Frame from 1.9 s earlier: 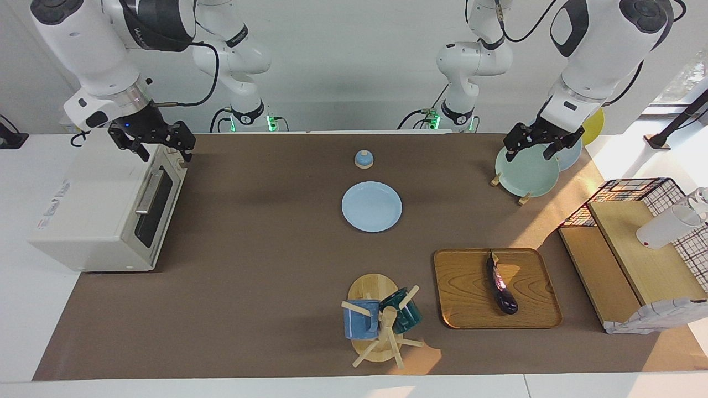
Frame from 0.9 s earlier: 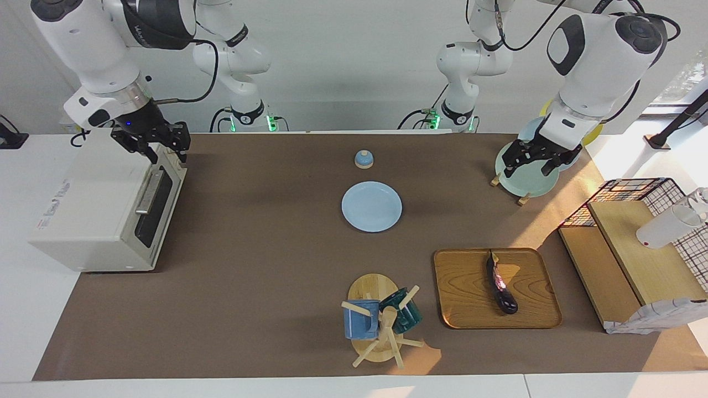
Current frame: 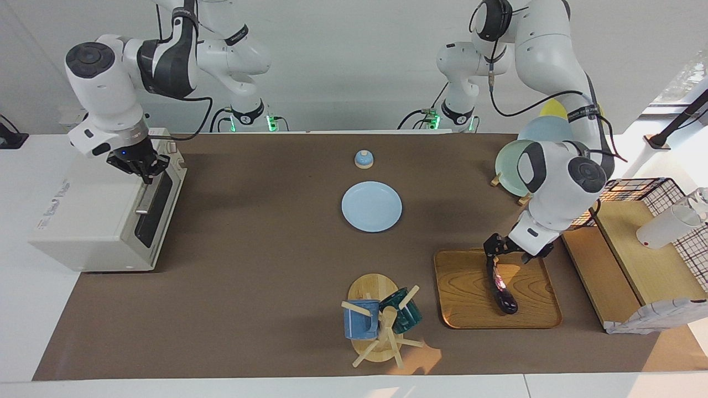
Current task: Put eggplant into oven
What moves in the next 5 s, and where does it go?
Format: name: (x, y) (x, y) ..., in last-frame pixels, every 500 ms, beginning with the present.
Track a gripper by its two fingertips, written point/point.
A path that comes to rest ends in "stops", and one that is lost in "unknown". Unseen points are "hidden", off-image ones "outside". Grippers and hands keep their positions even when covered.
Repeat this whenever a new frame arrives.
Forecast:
purple eggplant: (501, 289) (501, 289) (501, 289) (501, 289) (497, 290) (477, 251) (414, 215) (375, 201) (373, 206) stops
oven door with glass window: (156, 210) (156, 210) (162, 210) (177, 215) (188, 220) stops
robot's left gripper: (493, 259)/(525, 260) (485, 276)/(517, 279) (482, 277)/(510, 280) (484, 279)/(504, 281) (490, 280)/(499, 281) (472, 237)/(482, 238) (395, 200)/(404, 200) (366, 196)/(374, 196) (366, 205)/(377, 205) (386, 204)/(415, 205) (491, 192)/(523, 194)
robot's right gripper: (148, 181)/(148, 181) (154, 184)/(154, 184) (170, 187)/(171, 187) (210, 206)/(211, 206) (222, 218)/(222, 218) (225, 220)/(225, 220) (242, 217)/(243, 217) (233, 215)/(255, 214) (237, 214)/(268, 211) (245, 211)/(277, 208) (310, 196)/(343, 194)

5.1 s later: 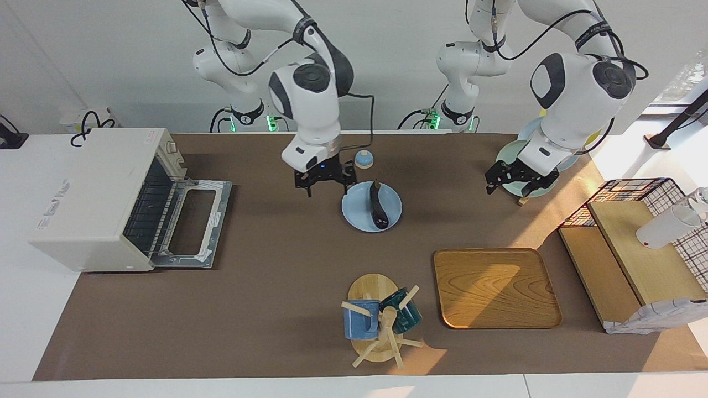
purple eggplant: (377, 208) (377, 208) (376, 207) (376, 206) (355, 206) (318, 214) (237, 211) (213, 205) (164, 211) (141, 213) (138, 212)
light blue plate: (372, 207) (372, 207) (372, 207) (373, 206) (358, 207) (329, 213) (248, 211) (225, 205) (180, 210) (159, 210) (155, 208)
robot's left gripper: (496, 185)/(529, 187) (503, 163)/(537, 165) (505, 160)/(540, 161) (513, 159)/(547, 157) (520, 160)/(555, 158) (524, 161)/(559, 159) (524, 162)/(560, 160) (524, 161)/(560, 159) (520, 158)/(555, 156) stops
robot's right gripper: (340, 191)/(374, 190) (401, 198)/(430, 197) (397, 207)/(412, 206) (399, 206)/(402, 205) (386, 204)/(387, 204) (346, 213)/(347, 213) (280, 206)/(281, 206) (240, 201)/(241, 201) (202, 203)/(203, 203) (188, 203)/(189, 203) (185, 202)/(187, 202)

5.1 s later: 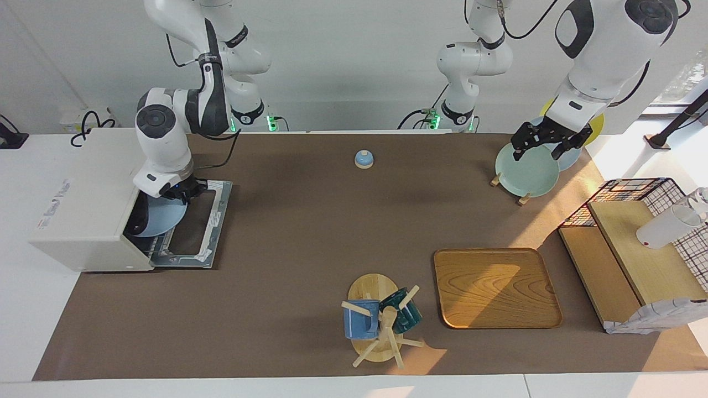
light blue plate: (155, 208) (157, 209) (157, 209) (157, 209) (157, 209) (145, 207) (133, 206) stops
oven door with glass window: (191, 223) (191, 223) (191, 223) (191, 223) (191, 223) (179, 216) (163, 211) (157, 210) stops
robot's right gripper: (185, 202)/(187, 202) (187, 201)/(196, 200) (240, 218)/(240, 218) (232, 226)/(232, 226) (224, 226)/(225, 226) (209, 218)/(209, 218) (167, 204)/(167, 204) (152, 187)/(155, 187) (157, 165)/(178, 163) (147, 162)/(188, 158) (145, 159)/(187, 156)

